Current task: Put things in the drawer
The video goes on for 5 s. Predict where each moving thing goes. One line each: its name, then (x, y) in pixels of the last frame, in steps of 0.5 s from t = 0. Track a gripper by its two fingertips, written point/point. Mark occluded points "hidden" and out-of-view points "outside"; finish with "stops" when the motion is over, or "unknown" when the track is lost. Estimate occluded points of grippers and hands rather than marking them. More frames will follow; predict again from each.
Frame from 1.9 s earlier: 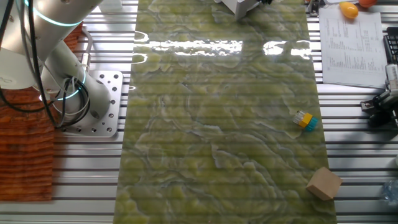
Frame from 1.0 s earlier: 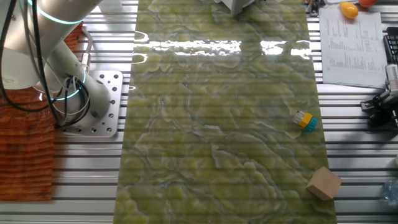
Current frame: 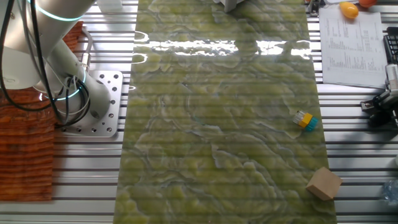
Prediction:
white plastic drawer: (231, 2) (228, 2) (226, 2) (223, 1) (221, 1) (219, 1) stops
gripper: (250, 1)/outside outside outside outside outside outside stops

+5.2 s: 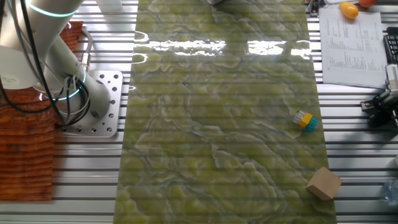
gripper: outside outside outside outside outside outside outside (248, 5)/(253, 4) (251, 11)/(251, 11) (250, 12)/(250, 12) (247, 9)/(247, 9)

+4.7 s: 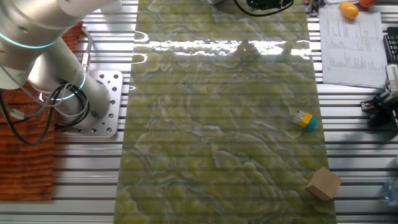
gripper: (249, 11)/(249, 11) (244, 8)/(244, 8) outside outside outside outside outside outside stops

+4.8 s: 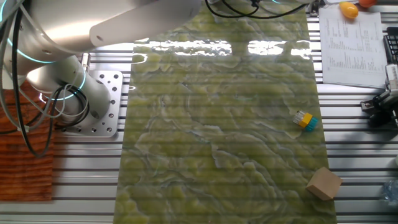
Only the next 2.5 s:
gripper: outside outside outside (256, 18)/(256, 18) (263, 34)/(263, 34) (261, 48)/(261, 48)

